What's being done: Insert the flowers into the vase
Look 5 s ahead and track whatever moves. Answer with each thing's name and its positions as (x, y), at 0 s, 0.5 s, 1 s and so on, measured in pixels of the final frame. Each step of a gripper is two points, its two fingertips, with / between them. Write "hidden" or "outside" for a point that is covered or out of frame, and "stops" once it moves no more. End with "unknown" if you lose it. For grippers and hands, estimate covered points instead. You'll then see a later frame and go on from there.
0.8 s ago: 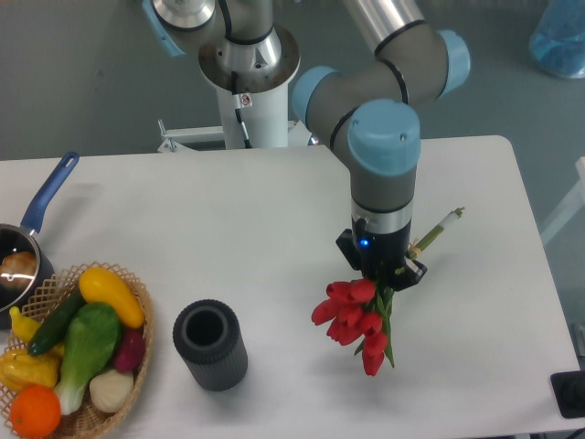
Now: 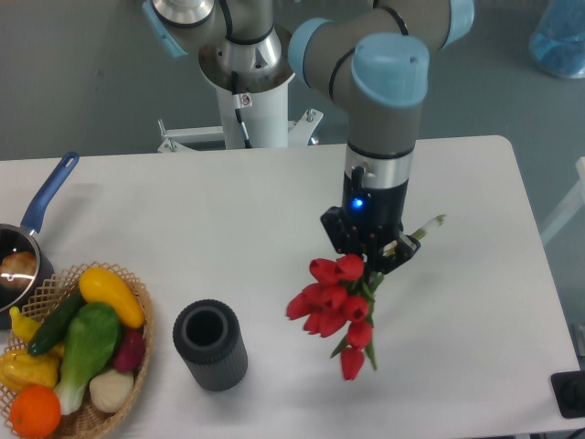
red tulip bouquet: (346, 302) (270, 320) (208, 314) (159, 289) (125, 274) (142, 287) (144, 291) (148, 309) (157, 336) (173, 354) (186, 335)
gripper: (366, 280)/(365, 280) (288, 304)/(287, 303) (235, 305)/(231, 303) (179, 288)/(169, 280) (153, 282)/(144, 271) (174, 297)/(166, 287) (173, 295)/(164, 284) (178, 318)/(165, 300) (194, 341)/(171, 311) (216, 356)/(184, 319) (269, 338)/(226, 296)

